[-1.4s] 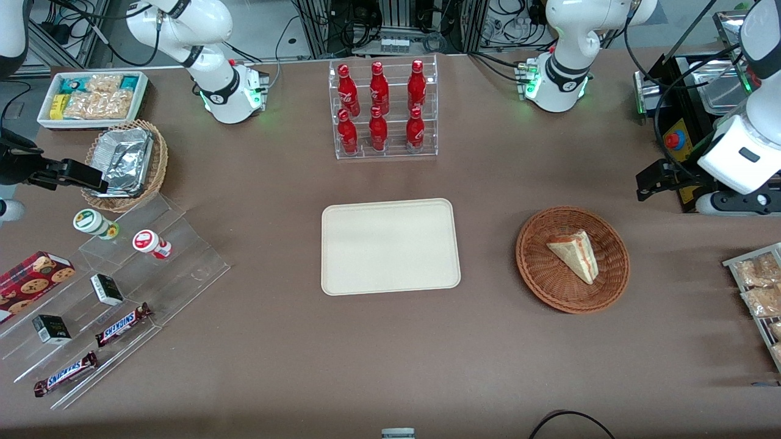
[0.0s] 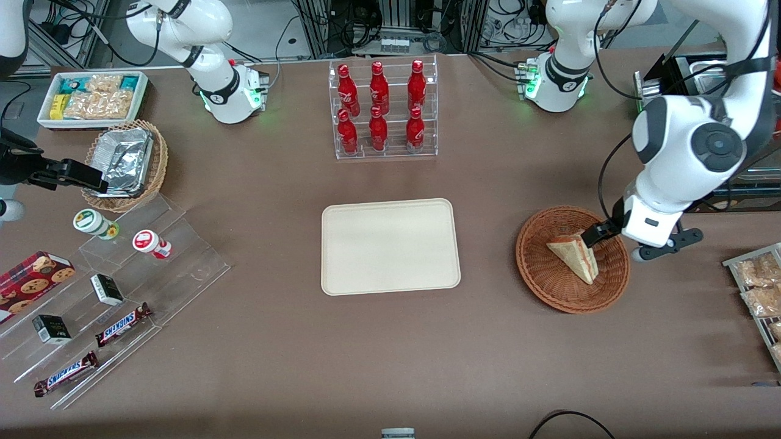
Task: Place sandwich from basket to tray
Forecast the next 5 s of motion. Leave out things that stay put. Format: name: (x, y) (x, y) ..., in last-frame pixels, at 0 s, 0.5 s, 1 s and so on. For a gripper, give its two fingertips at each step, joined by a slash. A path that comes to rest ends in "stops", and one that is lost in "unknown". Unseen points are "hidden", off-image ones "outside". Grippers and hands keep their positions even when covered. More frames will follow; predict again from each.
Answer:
triangular sandwich: (576, 255) (576, 255) (576, 255) (579, 255) (584, 255) (555, 251) (498, 245) (436, 240) (403, 241) (396, 239) (391, 236)
gripper: (588, 244)/(622, 231) (574, 244)/(602, 228) (567, 243)/(594, 228) (566, 247)/(587, 233) (575, 248)/(583, 242) (570, 234)/(575, 231) (502, 219)/(508, 218) (433, 214)/(439, 213) (400, 221)/(405, 221) (394, 220)/(400, 219) (389, 221)/(394, 220)

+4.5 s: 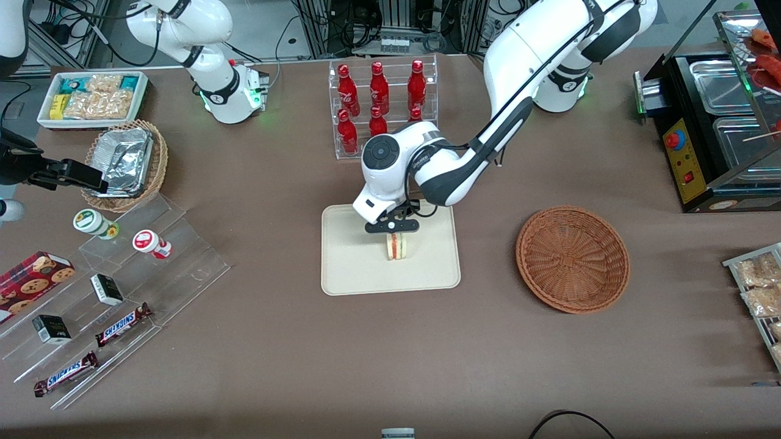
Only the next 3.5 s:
gripper: (394, 220)/(399, 219) (388, 221)/(395, 220) (379, 228)/(408, 225) (426, 233)/(463, 220) (502, 224)/(543, 208) (566, 203)/(612, 191) (612, 187)/(663, 181) (647, 164)/(699, 163)

